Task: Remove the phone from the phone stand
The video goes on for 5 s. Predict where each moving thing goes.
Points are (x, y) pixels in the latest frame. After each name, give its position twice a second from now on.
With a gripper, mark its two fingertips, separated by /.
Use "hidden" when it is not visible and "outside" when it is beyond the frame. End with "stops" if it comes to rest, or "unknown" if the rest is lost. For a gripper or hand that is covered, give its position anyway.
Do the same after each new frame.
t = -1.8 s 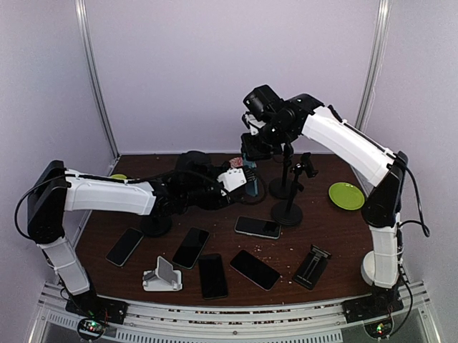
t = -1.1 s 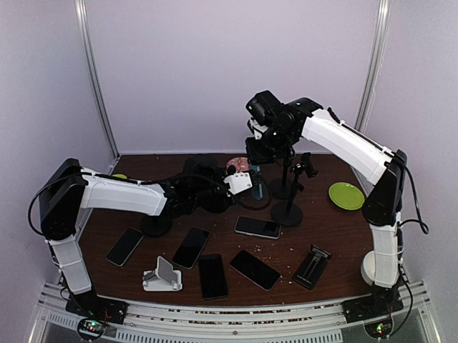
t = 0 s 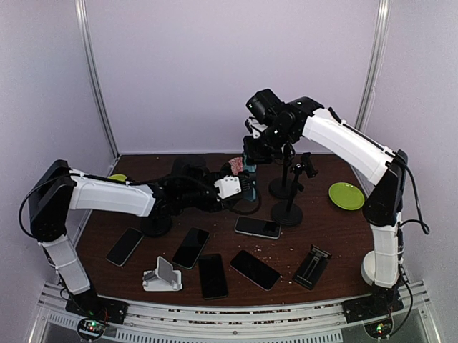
teal phone: (250, 179) (239, 190) (243, 193) (245, 190) (248, 186) (251, 185) (253, 188) (254, 187) (256, 187) stops
black round-base phone stand: (218, 192) (203, 202) (207, 205) (208, 203) (213, 199) (219, 196) (220, 198) (221, 198) (222, 198) stops
robot's left gripper: (236, 179)/(240, 196) (236, 157)/(242, 177) (237, 169)/(239, 187) (235, 176)/(236, 196) (239, 177)/(240, 195) (241, 182)/(241, 191) (242, 185)/(243, 194) (244, 185)/(244, 194) (246, 186)/(246, 195) stops
robot's right gripper: (247, 163)/(250, 163) (238, 172)/(241, 172) (242, 175)/(244, 175) (244, 172)/(246, 172) (245, 171)/(247, 171) (248, 169)/(250, 169) (249, 171)/(251, 171) (251, 171)/(253, 171) (253, 170)/(255, 170) (255, 170)/(257, 170) (256, 169)/(258, 169)

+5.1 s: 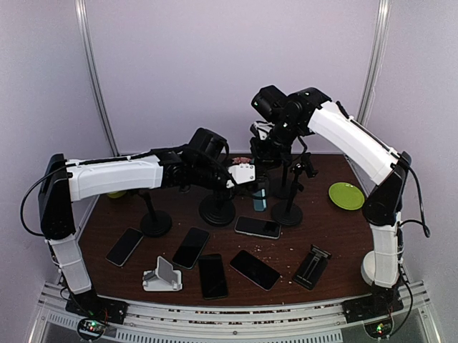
teal phone: (259, 186) (260, 179) (256, 163) (255, 150) (260, 143) (270, 140) (282, 143) (280, 154) stops
black round-base phone stand: (225, 197) (224, 201) (234, 217) (240, 223) (234, 212) (218, 198) (196, 187) (185, 191) stops
black phone: (255, 270) (255, 270) (262, 276) (267, 281) stops
robot's left gripper: (249, 186)/(249, 195) (250, 186)/(250, 195) (257, 221)/(256, 225) (255, 217)/(254, 222) (244, 194)/(245, 199) (230, 182)/(231, 186) (198, 163)/(200, 166) (187, 167)/(189, 170) (182, 166)/(190, 175) (172, 141)/(186, 154) (139, 118)/(164, 128)
robot's right gripper: (257, 169)/(259, 169) (259, 167)/(261, 167) (256, 137)/(258, 138) (258, 135)/(260, 135) (263, 125)/(265, 126) (274, 120)/(276, 121) (286, 127)/(288, 127) (283, 138)/(285, 138) stops

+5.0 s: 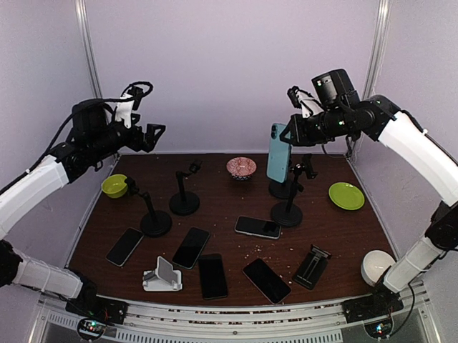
teal phone: (279, 153) (272, 164) (263, 178) (254, 189) (258, 192) (263, 195) (260, 197) (258, 198) (259, 212) (250, 217) (235, 208)
silver-edged black phone: (258, 227) (258, 227) (258, 227) (258, 227) (258, 227) (258, 227) (258, 227) (258, 227) (261, 245) (263, 262) (263, 262)
robot's left gripper: (139, 118)/(164, 128) (98, 123)/(127, 126) (93, 148)/(122, 157) stops
robot's right gripper: (281, 137)/(284, 137) (274, 150)/(276, 150) (264, 163)/(266, 162) (252, 176)/(254, 175) (260, 178)/(262, 178) (263, 183)/(265, 183) (256, 179)/(258, 179) (255, 186)/(257, 186) (257, 204)/(259, 203) (245, 198)/(247, 198) (235, 194)/(237, 194)

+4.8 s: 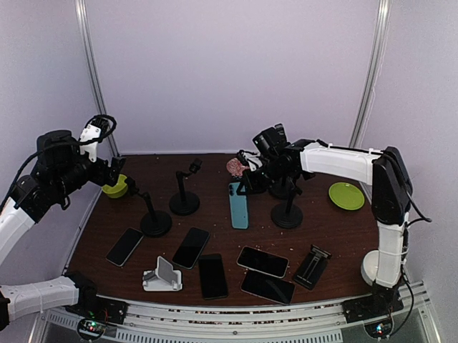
teal phone: (238, 206) (231, 211) (232, 214) (233, 219) (232, 224) stops
robot's left gripper: (96, 148)/(124, 160) (96, 148)/(124, 160) (96, 148)/(124, 160) (95, 148)/(124, 160) (94, 148)/(123, 159) (79, 156)/(110, 159) (71, 168)/(101, 166) (75, 179)/(101, 176) (88, 185)/(113, 184) stops
robot's right gripper: (239, 193)/(240, 192) (231, 200)/(233, 200) (235, 202)/(240, 202) (238, 204)/(248, 205) (242, 201)/(258, 199) (241, 168)/(265, 161) (302, 133)/(328, 131) (350, 162)/(376, 166) (348, 184)/(373, 187) (344, 182)/(369, 184) (344, 182)/(369, 184)

